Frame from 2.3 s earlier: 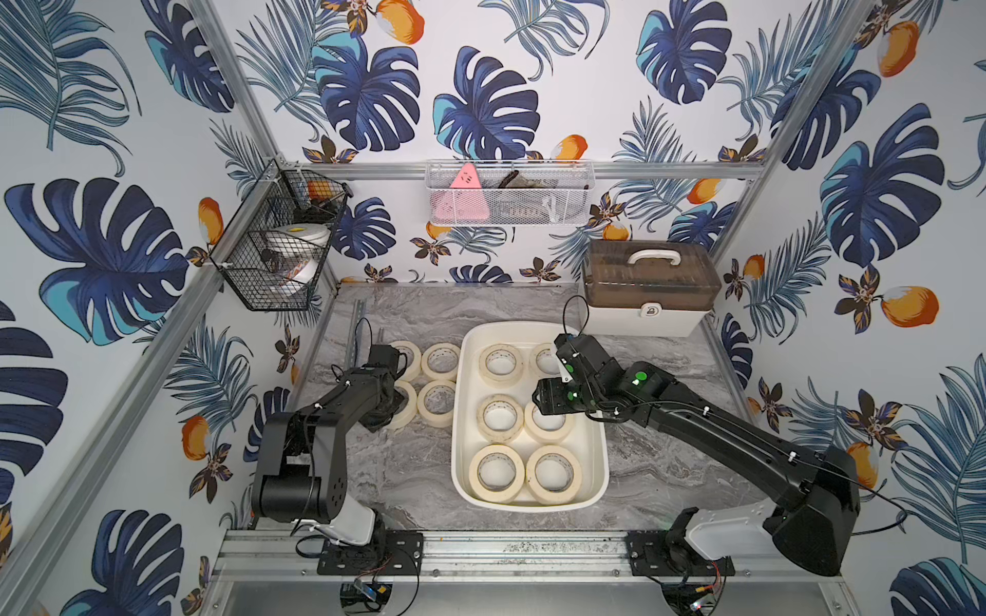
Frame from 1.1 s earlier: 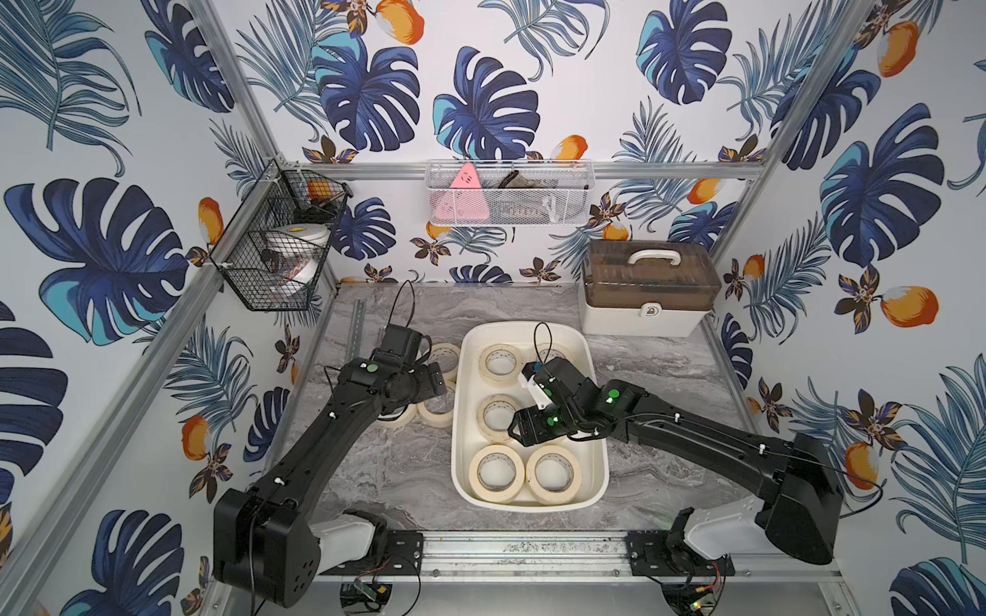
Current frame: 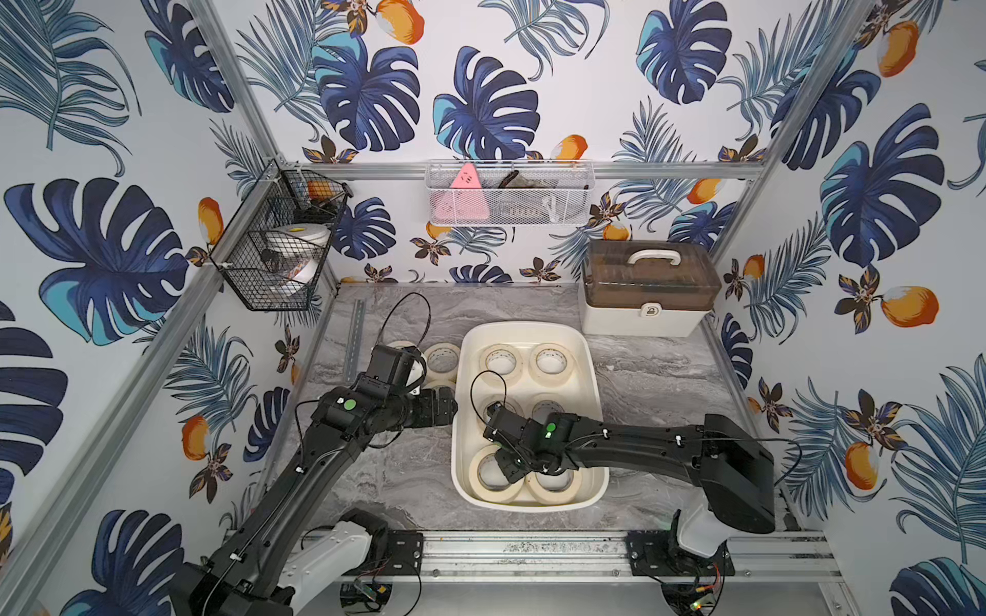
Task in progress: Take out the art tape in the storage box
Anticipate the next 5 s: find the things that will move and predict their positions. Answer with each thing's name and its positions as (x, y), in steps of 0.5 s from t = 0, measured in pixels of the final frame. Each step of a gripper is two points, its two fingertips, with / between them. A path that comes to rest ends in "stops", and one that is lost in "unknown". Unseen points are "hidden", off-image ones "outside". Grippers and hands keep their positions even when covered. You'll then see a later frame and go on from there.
cream tape roll: (496, 473) (499, 455) (506, 423) (484, 412) (469, 412) (462, 415) (448, 416) (421, 423) (411, 443) (426, 454) (431, 457)
robot's left gripper: (418, 411)/(457, 407) (418, 411)/(457, 408) (422, 406)/(460, 404) (428, 403)/(460, 404) (433, 410)/(455, 411) (438, 416)/(445, 417) (428, 417)/(437, 415) (393, 434)/(402, 430) (382, 453)/(391, 447) (406, 465)/(415, 461) (412, 466)/(420, 463)
robot's right gripper: (503, 464)/(516, 456) (514, 447)/(520, 444) (525, 414)/(533, 411) (500, 402)/(508, 399) (482, 405)/(491, 402) (474, 407)/(489, 402) (493, 400)/(521, 391) (528, 396)/(557, 391) (554, 396)/(583, 394) (563, 403)/(592, 402) (564, 412)/(592, 411)

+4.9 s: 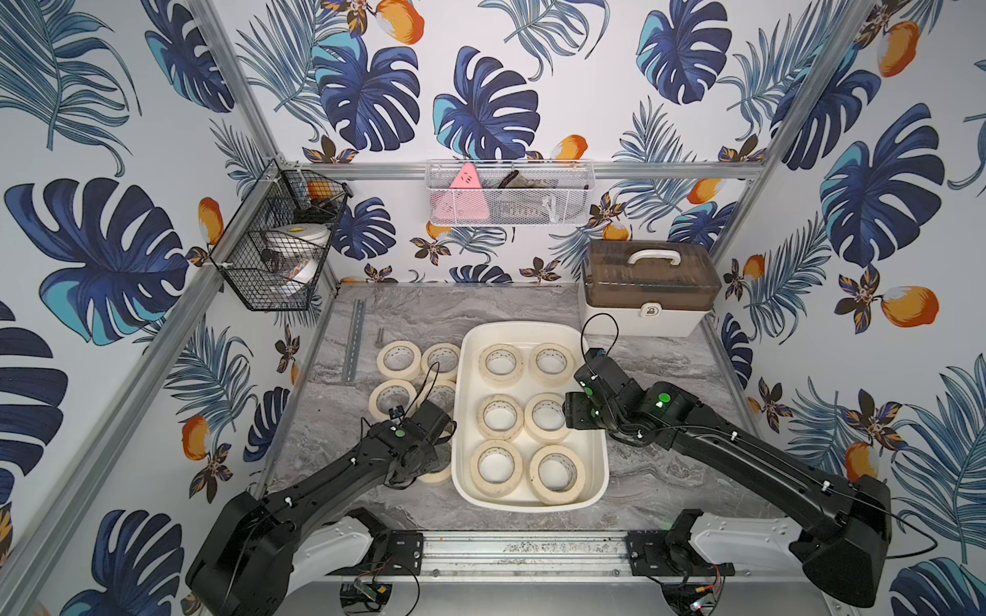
cream tape roll: (556, 474) (556, 474) (556, 474) (556, 474) (556, 474) (555, 469) (552, 453) (530, 434) (494, 420) (461, 417) (449, 419)
robot's left gripper: (411, 466)/(420, 463) (409, 461)/(426, 454) (402, 441)/(432, 430) (397, 413)/(440, 407) (400, 413)/(444, 409) (401, 414)/(446, 411) (401, 415)/(445, 412) (402, 410)/(446, 407) (412, 409)/(453, 410) (420, 414)/(455, 415) (426, 418)/(432, 418)
robot's right gripper: (564, 408)/(593, 407) (561, 419)/(589, 418) (561, 431)/(588, 428) (564, 448)/(589, 443) (564, 461)/(585, 457) (566, 464)/(582, 461) (570, 451)/(576, 450) (552, 430)/(559, 428) (509, 414)/(517, 413) (476, 413)/(484, 411) (463, 416)/(477, 412)

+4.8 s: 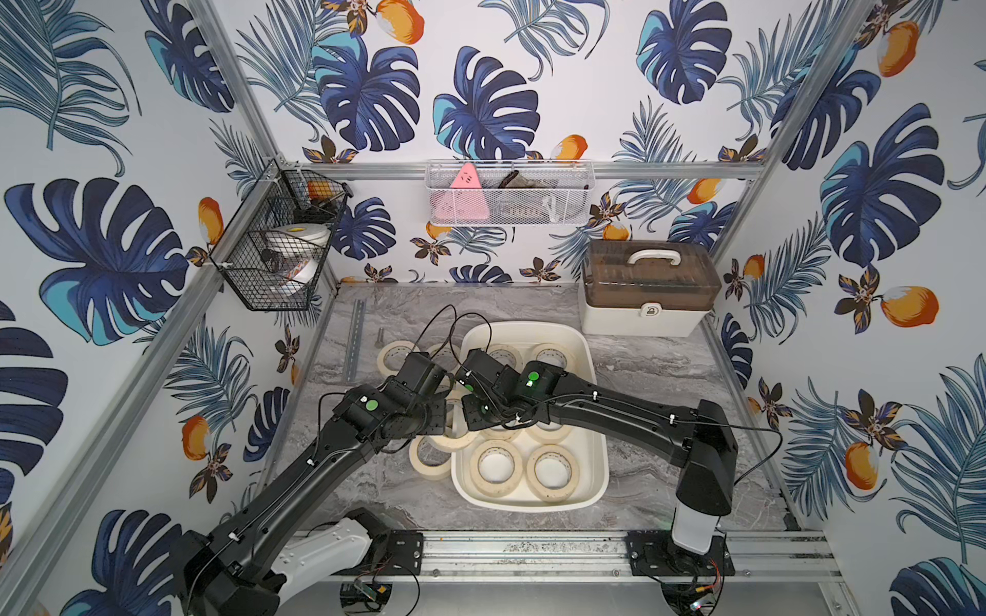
cream tape roll: (453, 420) (440, 417) (397, 428) (383, 447) stops
robot's left gripper: (426, 415)/(439, 415) (419, 418)/(429, 417) (368, 425)/(378, 420) (357, 462)/(365, 454) (361, 476)/(368, 467) (366, 476)/(372, 468) (358, 476)/(379, 451) (348, 452)/(377, 418) (407, 388)/(444, 372) (464, 367)/(501, 360) (476, 375)/(511, 369)
robot's right gripper: (469, 415)/(477, 413) (462, 417)/(485, 412) (486, 406)/(511, 401) (514, 402)/(539, 400) (527, 403)/(551, 402) (533, 405)/(558, 404) (538, 403)/(564, 403) (545, 401)/(572, 401) (555, 402)/(585, 403) (572, 411)/(606, 413) (565, 406)/(596, 410)

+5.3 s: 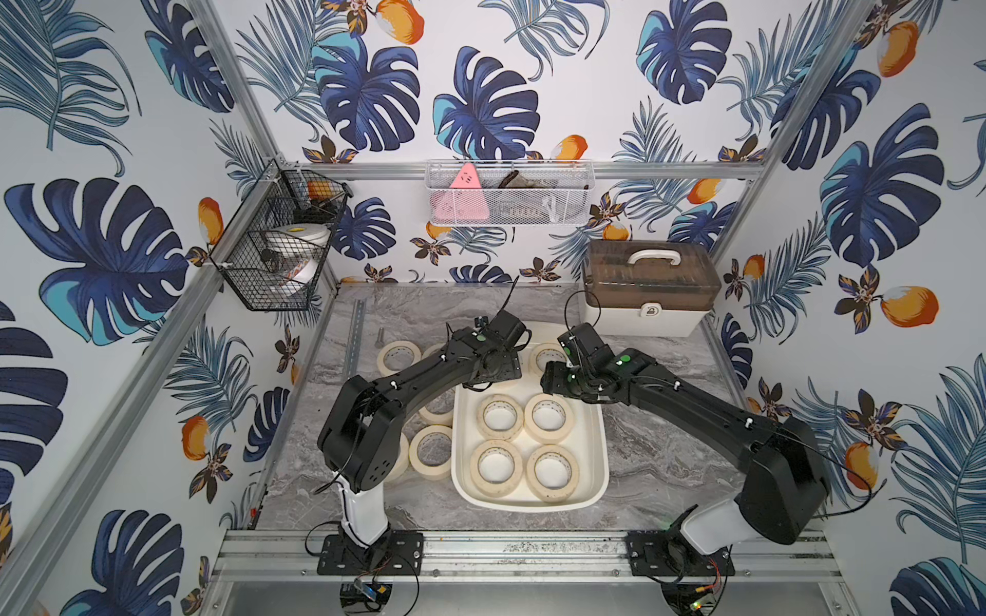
cream tape roll: (501, 363) (502, 365) (503, 366) (533, 365) (568, 363) (592, 363) (600, 361) (613, 354) (642, 350) (627, 370) (621, 368)
robot's left gripper: (475, 375)/(509, 369) (473, 376)/(499, 369) (483, 373)/(492, 371) (490, 359)/(498, 358) (536, 347)/(545, 348) (567, 355)/(576, 357) (570, 351)/(580, 353) (557, 339)/(598, 344) (528, 341)/(573, 346) (510, 348)/(553, 351) (506, 352)/(548, 353)
robot's right gripper: (542, 382)/(568, 387) (531, 370)/(555, 376) (543, 365)/(567, 372) (564, 357)/(589, 366) (584, 351)/(609, 360) (602, 351)/(622, 356) (609, 357)/(618, 359) (629, 351)/(638, 353) (660, 353)/(668, 356) (641, 374)/(649, 378) (634, 375)/(641, 378)

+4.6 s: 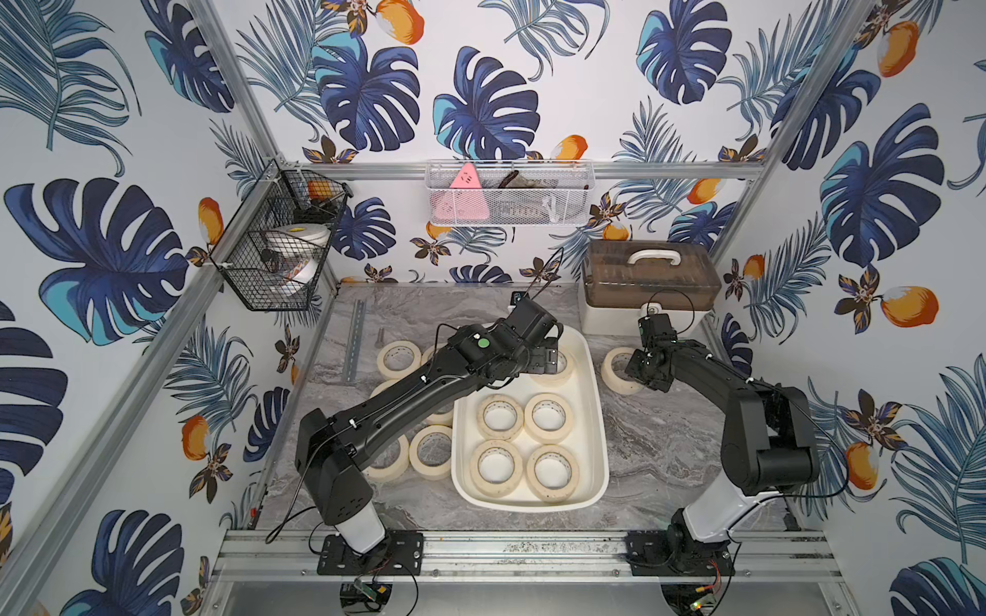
cream tape roll: (552, 362) (552, 362) (552, 362) (552, 362) (552, 362) (552, 362) (553, 360) (554, 359) (578, 367) (605, 370) (614, 370)
robot's left gripper: (507, 350)/(550, 352) (506, 352)/(547, 353) (501, 356)/(542, 356) (496, 357)/(537, 356) (505, 361)/(541, 361) (517, 366)/(547, 365) (526, 367)/(539, 367) (530, 358)/(538, 357) (555, 362)/(565, 363) (582, 362)/(592, 363) (590, 359)/(600, 361)
robot's right gripper: (638, 375)/(646, 379) (633, 372)/(639, 375) (625, 369)/(635, 374) (626, 355)/(643, 363) (627, 347)/(649, 358) (629, 361)/(652, 372) (631, 366)/(656, 377) (630, 363)/(653, 374) (630, 347)/(651, 357) (619, 355)/(641, 364) (624, 357)/(641, 362)

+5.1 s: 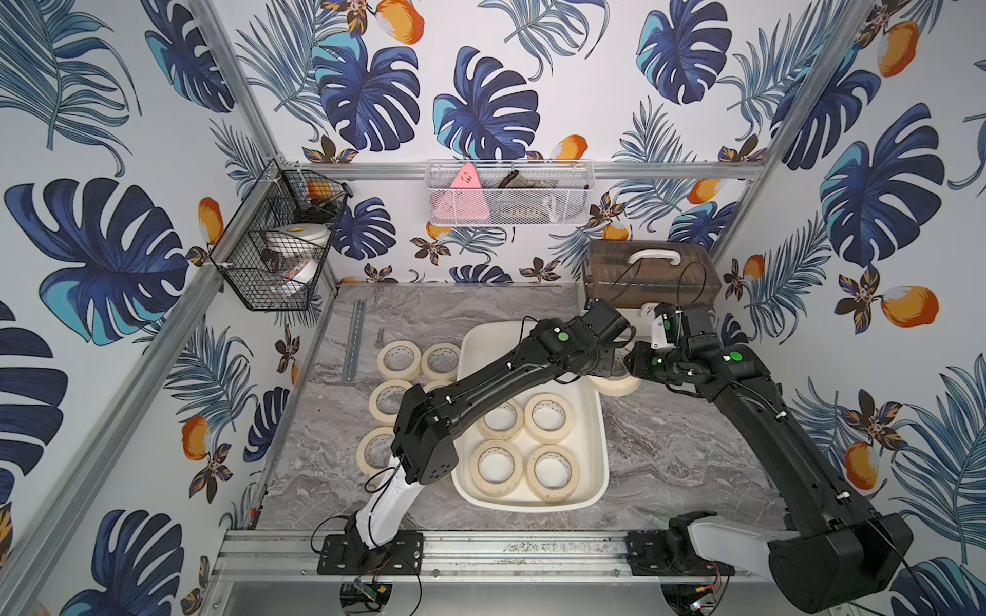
cream tape roll: (615, 370) (631, 369) (647, 368) (662, 367) (661, 367) stops
robot's left gripper: (591, 358)/(601, 360) (582, 350)/(614, 354) (543, 335)/(582, 337) (506, 346)/(544, 346) (488, 352)/(527, 351) (478, 353)/(517, 351) (473, 355)/(512, 353) (470, 364)/(509, 363) (475, 403)/(509, 400) (473, 418)/(499, 416) (472, 425)/(492, 423)
robot's right gripper: (627, 360)/(639, 363) (634, 365)/(642, 367) (651, 367)/(660, 370) (678, 375)/(686, 379) (678, 376)/(685, 381) (670, 369)/(676, 374) (667, 362)/(680, 371) (667, 346)/(683, 359) (630, 337)/(648, 349) (598, 347)/(618, 357) (594, 355)/(614, 365)

